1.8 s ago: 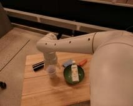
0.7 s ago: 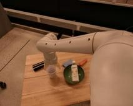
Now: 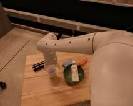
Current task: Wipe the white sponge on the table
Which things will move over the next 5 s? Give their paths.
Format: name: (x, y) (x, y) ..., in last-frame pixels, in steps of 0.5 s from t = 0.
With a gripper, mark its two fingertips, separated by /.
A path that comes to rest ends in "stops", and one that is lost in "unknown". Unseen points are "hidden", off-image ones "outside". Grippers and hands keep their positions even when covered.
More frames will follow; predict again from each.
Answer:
robot's right gripper: (46, 70)/(59, 68) (45, 69)/(58, 68) (44, 53)/(57, 52) (47, 49)/(59, 50) (47, 49)/(59, 50) (49, 50)/(61, 51) (52, 48)/(63, 49) (55, 50)/(65, 52) (61, 53)/(70, 56) (61, 54)/(71, 56) (62, 54)/(71, 56)

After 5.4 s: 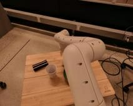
green bowl: (74, 74) (74, 74) (74, 74) (74, 74) hidden (74, 74) (74, 74) (78, 74) stops
robot's right gripper: (62, 56)/(71, 58) (62, 59)/(71, 61) (66, 61)/(73, 63) (69, 61)/(69, 61) (66, 58)/(66, 59) (60, 58)/(61, 58) (59, 62)/(59, 62) (67, 64)/(68, 64) (71, 61)/(71, 61) (66, 58)/(67, 58) (59, 58)/(60, 58)

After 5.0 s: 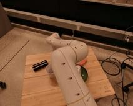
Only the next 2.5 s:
blue-grey sponge: hidden (59, 64) (63, 69) hidden hidden hidden
robot's right gripper: (59, 58)/(60, 58) (58, 62)/(58, 62) (66, 64)/(67, 64) (67, 60)/(70, 60) (62, 61)/(71, 61) (62, 59)/(72, 59)

